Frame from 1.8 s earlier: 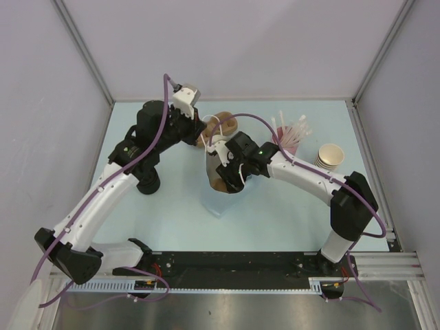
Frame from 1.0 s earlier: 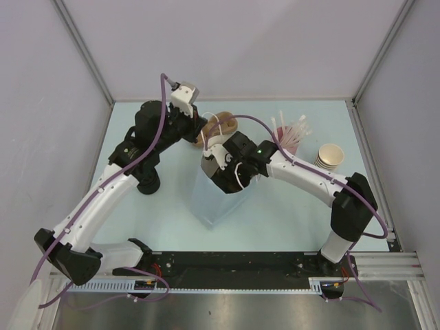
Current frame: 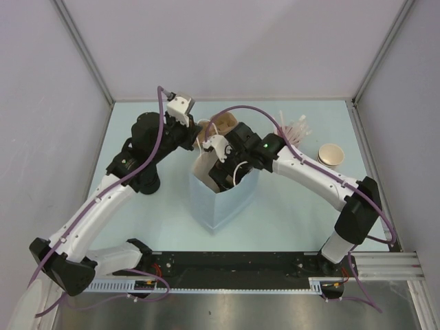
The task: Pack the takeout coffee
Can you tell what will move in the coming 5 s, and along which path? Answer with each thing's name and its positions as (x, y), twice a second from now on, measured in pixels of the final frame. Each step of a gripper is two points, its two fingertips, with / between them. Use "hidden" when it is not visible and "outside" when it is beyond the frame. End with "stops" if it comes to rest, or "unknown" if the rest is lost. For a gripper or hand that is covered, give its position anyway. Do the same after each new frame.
light blue paper bag: (222, 184) (221, 180) (219, 177) (218, 176) (218, 176) (218, 176) (218, 176) (218, 175) (217, 171) (216, 167) (223, 159)
brown pulp cup carrier: hidden (222, 196) (221, 195) (221, 195) (221, 195) (221, 195) (221, 195) (221, 195) hidden hidden (220, 162)
robot's left gripper: (201, 126)/(201, 126) (200, 128)/(200, 128) (199, 127)/(199, 127) (197, 127)/(198, 127) (193, 124)/(200, 128) (193, 125)/(202, 129) (193, 126)/(202, 131) (200, 130)/(200, 130) (207, 106)/(207, 106) (211, 128)/(211, 128) (216, 115)/(216, 115)
robot's right gripper: (222, 193)/(234, 174) (222, 190)/(233, 171) (221, 178)/(231, 156) (234, 163)/(245, 137) (244, 182)/(248, 155) (246, 160)/(254, 133) (243, 179)/(243, 153) (236, 173)/(236, 172) (237, 148)/(237, 148) (237, 170)/(237, 170) (243, 189)/(243, 189)

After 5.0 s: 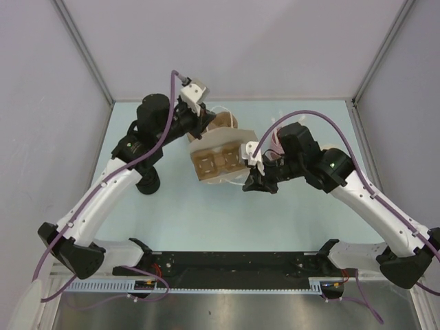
light blue paper bag: (223, 158) (234, 184) (233, 182) (225, 168) (221, 168) (219, 169) (216, 160) (209, 141) (201, 123) (178, 98) (168, 100)
brown pulp cup carrier: (220, 162) (226, 174) (226, 173) (219, 165) (220, 174) (220, 181) (214, 172) (203, 145) (197, 132) (175, 109) hidden
robot's left gripper: (216, 115)/(216, 115) (226, 143)/(226, 143) (229, 162)/(229, 162) (226, 135)/(226, 135) (221, 131)/(221, 131) (205, 127)/(205, 127) (200, 114)/(200, 114) (200, 98)/(200, 98) (184, 65)/(184, 65) (151, 42)/(151, 42) (141, 47)/(141, 47)
robot's right gripper: (243, 189)/(243, 189) (258, 227)/(258, 227) (259, 231)/(259, 231) (255, 194)/(255, 194) (256, 168)/(256, 168) (251, 173)/(255, 161) (256, 169)/(269, 143) (262, 167)/(275, 143) (265, 168)/(280, 145) (266, 162)/(284, 141) (267, 161)/(284, 140)

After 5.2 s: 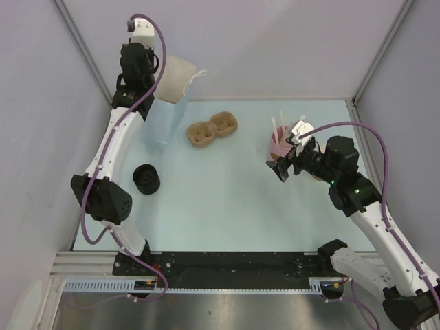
light blue paper bag: (166, 102) (153, 115) (137, 118) (133, 119) stops
robot's left gripper: (137, 52)/(137, 52) (134, 74)/(135, 74) (113, 81)/(125, 79) (94, 68)/(124, 62) (144, 116)/(171, 128) (169, 157)/(188, 173) (177, 169)/(194, 184) (175, 165)/(192, 182) stops
robot's right gripper: (267, 161)/(285, 140) (267, 161)/(285, 141) (267, 162)/(285, 141) (280, 149)/(301, 133) (329, 129)/(354, 129) (338, 143)/(353, 146) (341, 147)/(350, 149) (343, 150)/(347, 151) (342, 151)/(343, 151) (343, 151)/(343, 151) (344, 146)/(344, 146)

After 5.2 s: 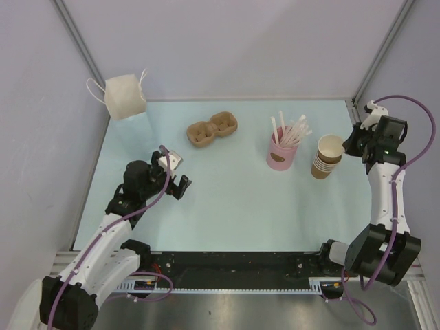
brown paper cup: (329, 149) (330, 143) (301, 149) (270, 156) (236, 179) (219, 196) stops
robot's left gripper: (173, 165)/(191, 181) (171, 164)/(190, 180) (169, 163)/(188, 177) (160, 157)/(181, 169) (152, 154)/(175, 164) (151, 156)/(174, 166) (151, 156)/(174, 165) (151, 156)/(174, 165) (151, 156)/(173, 166) (149, 163)/(170, 172) (147, 162)/(166, 171)
robot's right gripper: (345, 144)/(345, 144) (346, 139)/(346, 139) (345, 133)/(345, 133) (288, 142)/(288, 142) (236, 168)/(236, 168) (223, 182)/(223, 182) (223, 183)/(223, 183) (224, 182)/(228, 176) (236, 166)/(249, 147) (257, 169)/(270, 148) (256, 175)/(268, 155)

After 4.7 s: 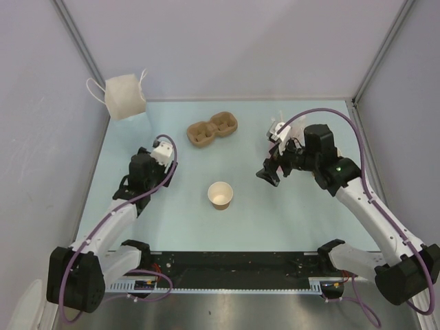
robot's left gripper: (147, 161)/(167, 170) (150, 168)/(166, 175) (153, 170)/(162, 174) (155, 171)/(158, 173) (154, 170)/(157, 171) (153, 169)/(158, 171) (151, 169)/(156, 171) (152, 170)/(155, 171) (153, 170)/(154, 171) (152, 165)/(152, 165) (154, 161)/(154, 161)

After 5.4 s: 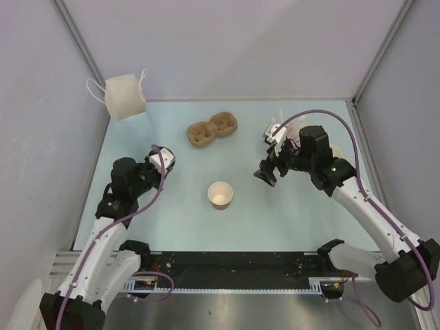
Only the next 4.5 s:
black cup lid: (162, 159) (175, 171) (184, 181) (184, 185) (184, 185) (184, 186) (188, 184) (202, 166) (227, 144) (230, 146)
robot's left gripper: (171, 166)/(172, 166) (184, 181)/(184, 181) (188, 194)/(188, 194) (188, 197)/(188, 197) (188, 196)/(188, 196) (188, 197)/(188, 197) (185, 182)/(190, 209) (174, 162)/(185, 189) (168, 130)/(185, 154) (185, 144)/(195, 163)
robot's right gripper: (254, 174)/(266, 153) (240, 184)/(246, 157) (217, 166)/(224, 144) (196, 170)/(201, 164) (188, 189)/(192, 182) (188, 187)/(190, 184) (190, 182)/(191, 181) (205, 163)/(206, 162) (228, 143)/(229, 142) (239, 139)/(240, 138)

